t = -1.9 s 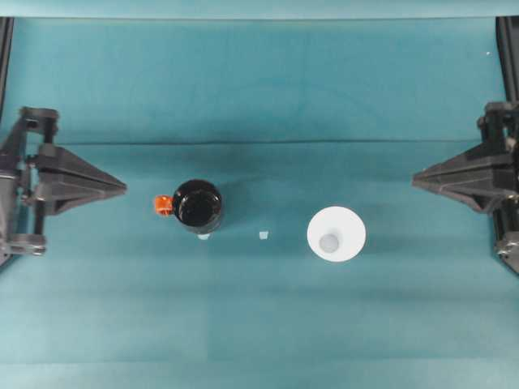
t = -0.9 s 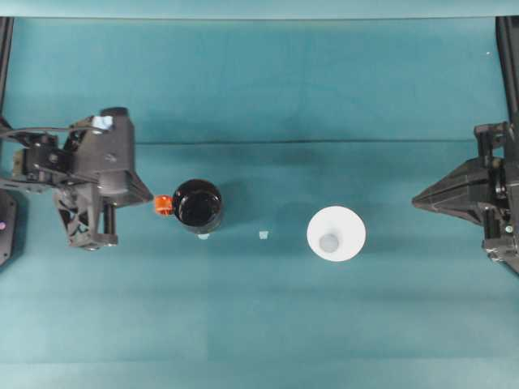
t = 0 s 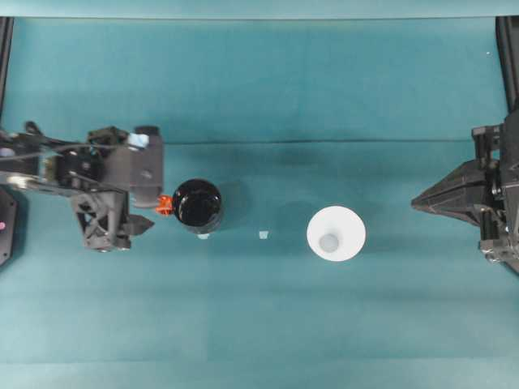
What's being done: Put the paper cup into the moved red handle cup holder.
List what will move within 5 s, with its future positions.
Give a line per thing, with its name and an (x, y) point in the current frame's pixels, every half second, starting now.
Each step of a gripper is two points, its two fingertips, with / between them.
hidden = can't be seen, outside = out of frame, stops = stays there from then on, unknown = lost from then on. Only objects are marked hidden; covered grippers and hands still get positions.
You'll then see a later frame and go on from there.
black cup holder with red handle: (195, 207) (195, 207) (195, 207) (194, 203) (197, 196) (226, 207) (251, 220) (258, 222) stops
robot's left gripper: (158, 182)/(157, 231) (175, 181)/(176, 226) (177, 184)/(178, 229) (174, 200)/(175, 214) (177, 198)/(177, 212) (201, 204)/(200, 220) (230, 215)/(229, 231) (237, 222)/(236, 237) (239, 222)/(238, 236) (238, 218)/(237, 233) (239, 212)/(238, 239)

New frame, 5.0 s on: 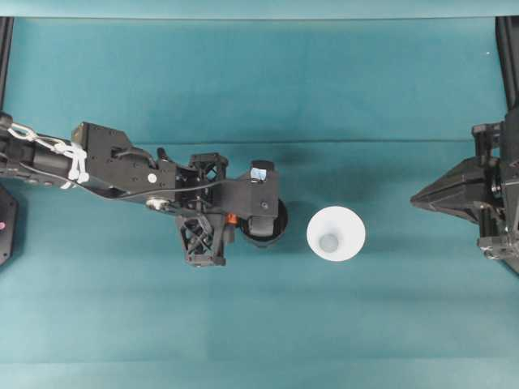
white paper cup: (336, 233) (336, 233) (336, 233) (336, 233) (336, 233) (336, 233) (336, 233) (336, 233) (336, 233) (337, 235) (320, 198)
robot's left gripper: (239, 215)/(238, 236) (245, 202)/(243, 250) (229, 186)/(226, 238) (189, 172)/(184, 228) (182, 172)/(177, 228) (175, 173)/(170, 229) (169, 173)/(165, 229) stops
robot's right gripper: (416, 200)/(416, 199) (416, 200)/(416, 199) (416, 200)/(416, 199) (417, 201)/(418, 200) (416, 195)/(417, 187) (396, 216)/(413, 169) (347, 224)/(370, 180) (334, 232)/(357, 191) (338, 222)/(350, 202) (338, 222)/(338, 222) (329, 177)/(329, 177)

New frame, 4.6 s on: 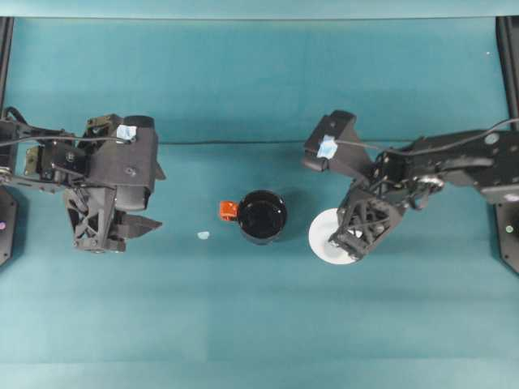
black cup holder with red handle: (259, 216) (259, 216) (259, 216) (259, 216) (259, 216) (261, 215) (263, 215) (263, 218) (266, 217) (269, 217) (270, 216)
white paper cup: (337, 236) (314, 186) (278, 199) (263, 209) (262, 213) (264, 210) (267, 209) (267, 214) (271, 214) (274, 214) (276, 214)
robot's right gripper: (342, 221)/(342, 221) (317, 166)/(317, 166) (274, 181)/(274, 181) (269, 190)/(269, 190) (267, 194)/(267, 194) (261, 207)/(268, 192) (247, 225)/(265, 181) (253, 234)/(269, 190) (246, 222)/(261, 183) (247, 210)/(261, 168) (282, 205)/(293, 159)

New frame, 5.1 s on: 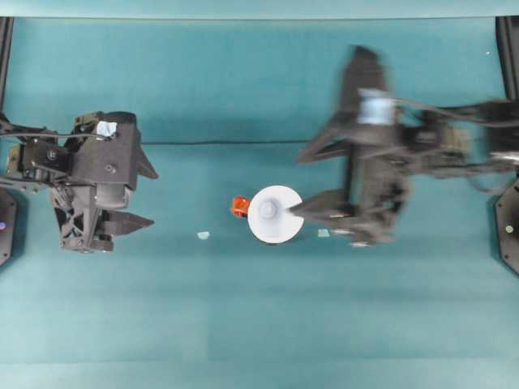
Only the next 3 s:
robot's right gripper: (289, 204)/(299, 158) (350, 200)/(355, 153) (372, 203)/(376, 157) stops

